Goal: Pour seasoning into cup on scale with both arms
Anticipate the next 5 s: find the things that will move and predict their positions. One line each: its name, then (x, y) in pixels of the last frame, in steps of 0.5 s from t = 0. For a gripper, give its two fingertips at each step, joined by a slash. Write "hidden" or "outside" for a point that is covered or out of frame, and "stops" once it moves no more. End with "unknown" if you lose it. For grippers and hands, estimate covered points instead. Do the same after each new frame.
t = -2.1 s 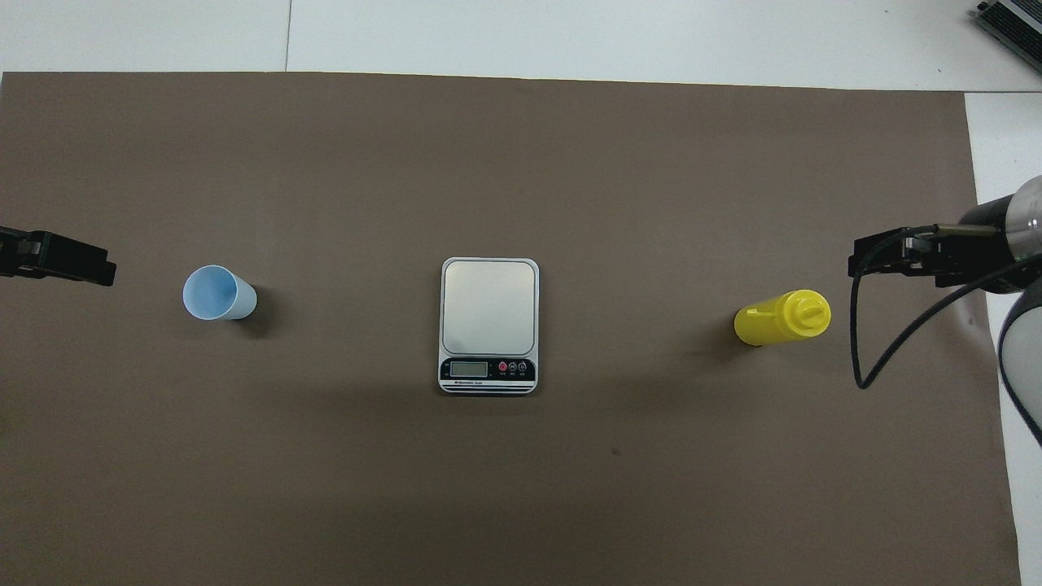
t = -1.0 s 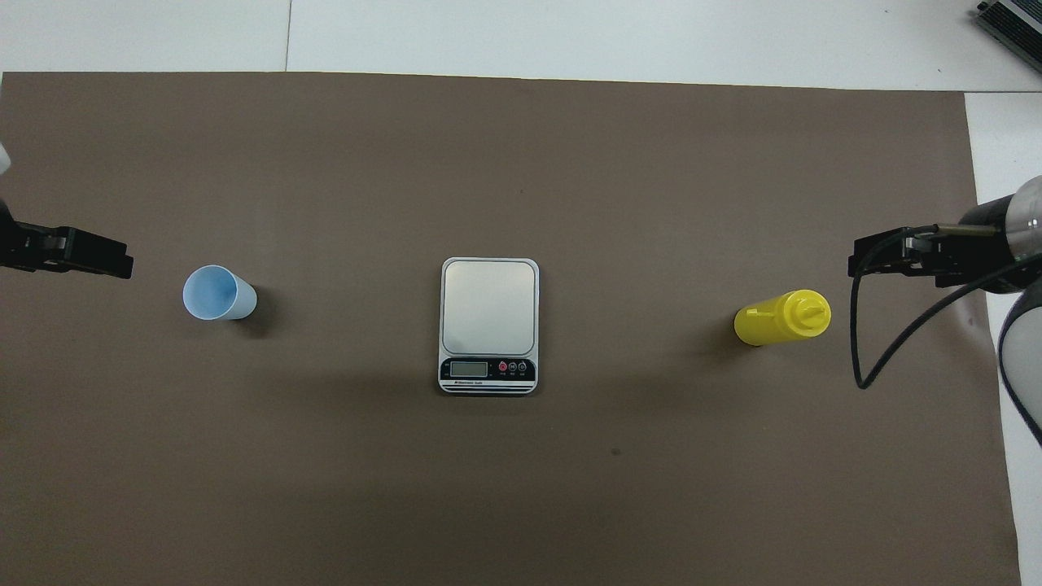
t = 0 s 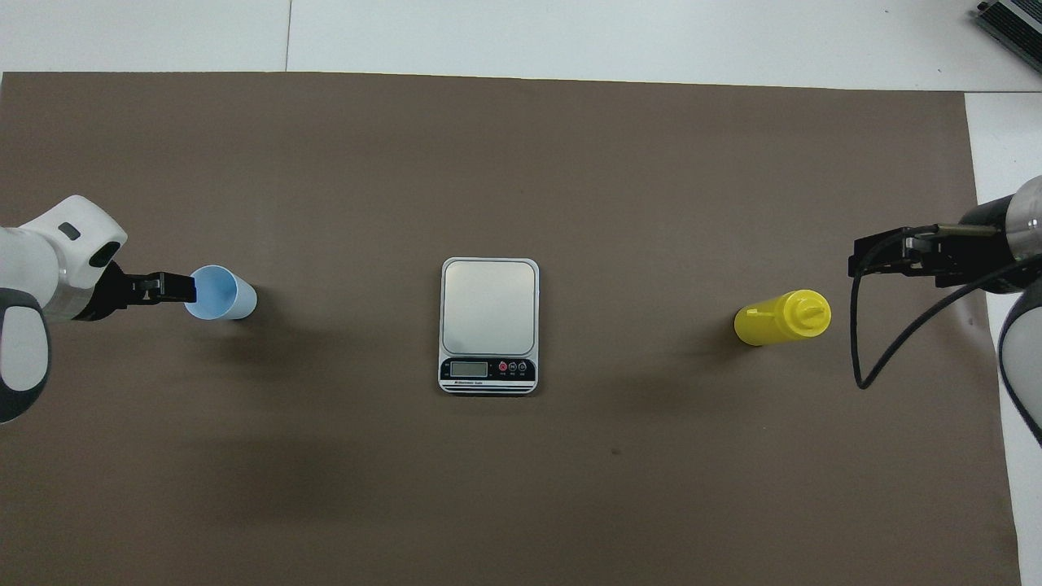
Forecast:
light blue cup: (220, 295) (220, 295) (220, 295) (221, 295) (210, 275) (266, 237) (390, 254) (489, 283) stops
robot's left gripper: (185, 291)/(119, 298) (200, 294)/(138, 305) (212, 291)/(152, 303) (207, 296)/(184, 301) (188, 279)/(185, 280) (237, 244)/(234, 244) (370, 261)/(368, 261) (470, 289)/(467, 290) (469, 288)/(467, 289) (470, 288)/(468, 289) (478, 289)/(462, 292)

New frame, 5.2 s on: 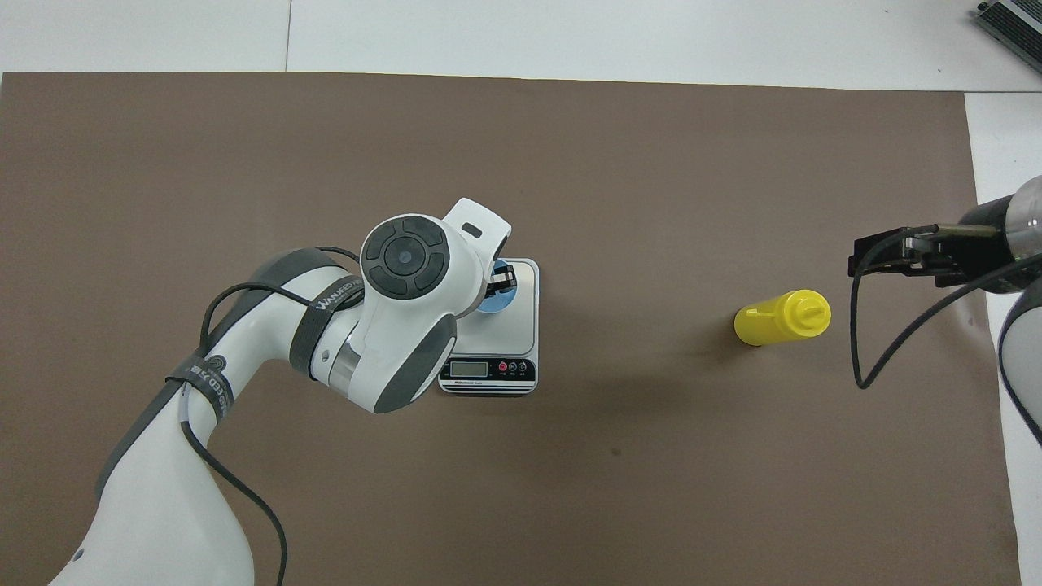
yellow squeeze bottle: (781, 317) (781, 317) (781, 317) (781, 317) (781, 317) (781, 317) (781, 317) (781, 317) (781, 305) (748, 262) (689, 231)
robot's left gripper: (487, 287)/(456, 295) (434, 255)/(367, 269) (299, 242)/(223, 246) (191, 255)/(109, 249) (141, 256)/(49, 247) (122, 252)/(34, 249) (130, 256)/(42, 252) (135, 262)/(48, 254) (121, 280)/(32, 271) stops
robot's right gripper: (937, 275)/(855, 266) (937, 275)/(855, 266) (940, 275)/(858, 266) (979, 262)/(898, 245) (941, 259)/(882, 215) (877, 268)/(836, 215) (830, 303)/(802, 249) (798, 344)/(774, 289) (777, 336)/(763, 297) (747, 279)/(744, 243) (682, 243)/(685, 210)

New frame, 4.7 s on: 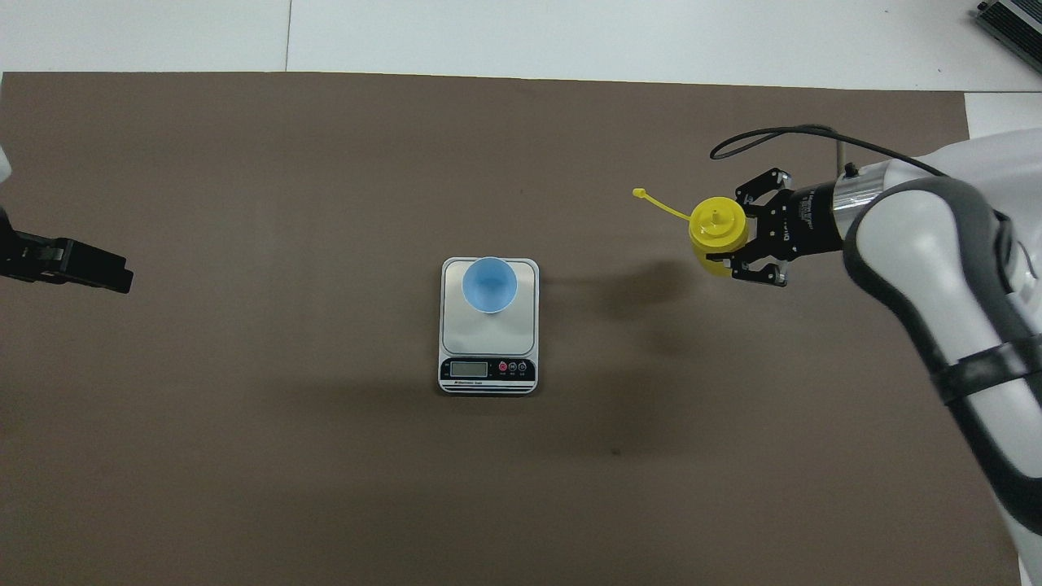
yellow squeeze bottle: (720, 234) (663, 229) (602, 205) (571, 189) (575, 186) (587, 180) (583, 184) (565, 195) (554, 203) (563, 194) (593, 188)
robot's right gripper: (709, 255)/(710, 222) (663, 242)/(665, 208) (624, 223)/(621, 189) (563, 198)/(553, 167) (583, 202)/(571, 172) (594, 198)/(575, 171) (589, 185)/(568, 162) (563, 199)/(540, 178) (563, 212)/(540, 193) (559, 203)/(536, 183) (608, 189)/(599, 156)

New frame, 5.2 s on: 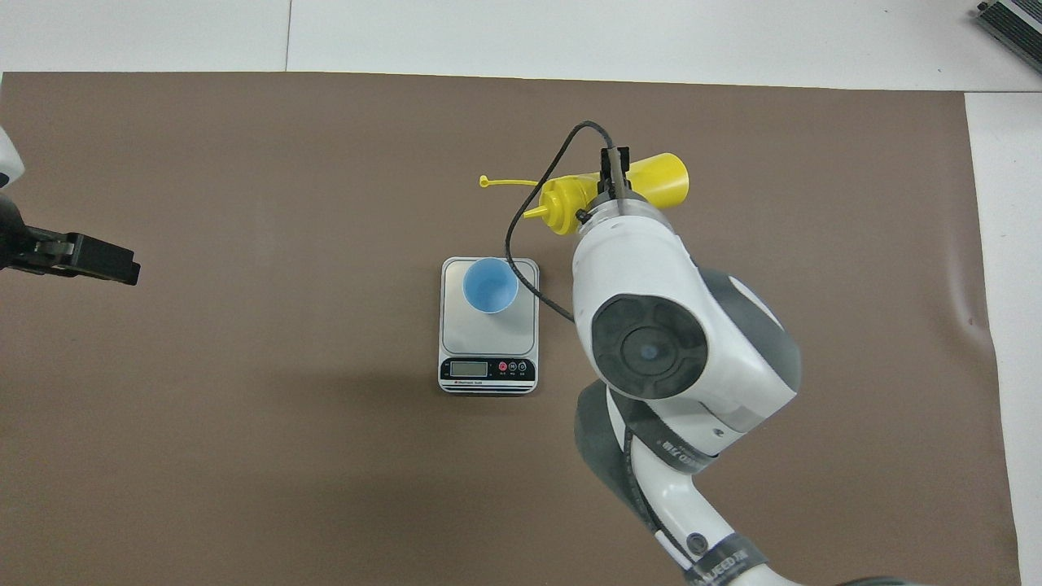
yellow squeeze bottle: (612, 192) (687, 191) (772, 213) (813, 257) (814, 288) stops
robot's right gripper: (610, 205)/(610, 170) (690, 213)/(697, 178) (757, 232)/(766, 201) (796, 275)/(804, 247) (799, 301)/(804, 273) (806, 316)/(814, 259) (868, 308)/(871, 245) (936, 286)/(910, 228) (929, 277)/(860, 239) (924, 310)/(831, 290) (925, 310)/(838, 301)

